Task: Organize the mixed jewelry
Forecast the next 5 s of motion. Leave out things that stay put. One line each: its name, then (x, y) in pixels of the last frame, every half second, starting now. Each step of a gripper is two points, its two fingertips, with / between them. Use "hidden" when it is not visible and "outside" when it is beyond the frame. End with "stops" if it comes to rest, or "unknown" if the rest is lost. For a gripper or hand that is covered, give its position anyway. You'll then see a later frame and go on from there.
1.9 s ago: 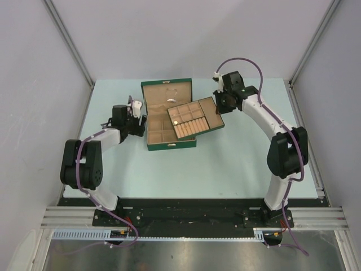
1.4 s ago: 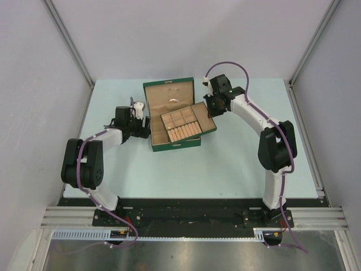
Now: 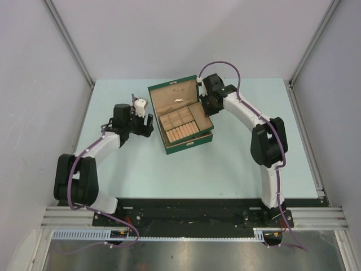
robot's left gripper: (139, 124)/(153, 129) (135, 126)/(149, 131) (135, 128)/(148, 132) (135, 128)/(148, 133) (134, 128)/(148, 133) (134, 128)/(148, 132) (135, 129)/(148, 133) (135, 129)/(148, 134) (135, 130)/(148, 135) (135, 130)/(149, 135) (135, 122)/(149, 127)
robot's right gripper: (207, 116)/(207, 116) (205, 116)/(205, 116) (203, 115)/(203, 115) (204, 116)/(204, 116) (205, 118)/(205, 118) (206, 118)/(206, 118) (205, 119)/(205, 119) (205, 119)/(205, 119) (204, 121)/(205, 121) (199, 123)/(205, 120) (201, 120)/(210, 117)

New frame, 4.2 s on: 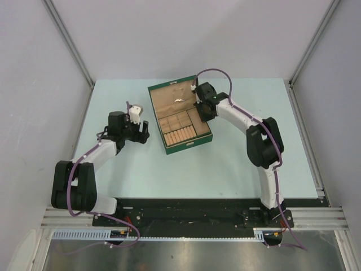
green hinged jewelry box: (180, 115) (180, 115) (180, 115) (180, 115) (180, 116) (183, 124) (184, 129) stops
robot's left gripper: (135, 130)/(148, 135) (135, 129)/(149, 134) (136, 117)/(150, 122) (144, 95)/(158, 103) (154, 94)/(165, 102) (154, 103)/(165, 112) (152, 112)/(163, 124) (173, 112)/(185, 125) (179, 119)/(190, 132) (176, 118)/(189, 131) (152, 100)/(168, 113)
robot's right gripper: (204, 121)/(205, 121) (198, 122)/(206, 119) (204, 117)/(215, 114) (213, 115)/(225, 112) (220, 119)/(232, 117) (222, 118)/(234, 116) (226, 118)/(239, 116) (228, 117)/(241, 115) (235, 120)/(248, 118) (238, 118)/(252, 115) (244, 108)/(264, 104)

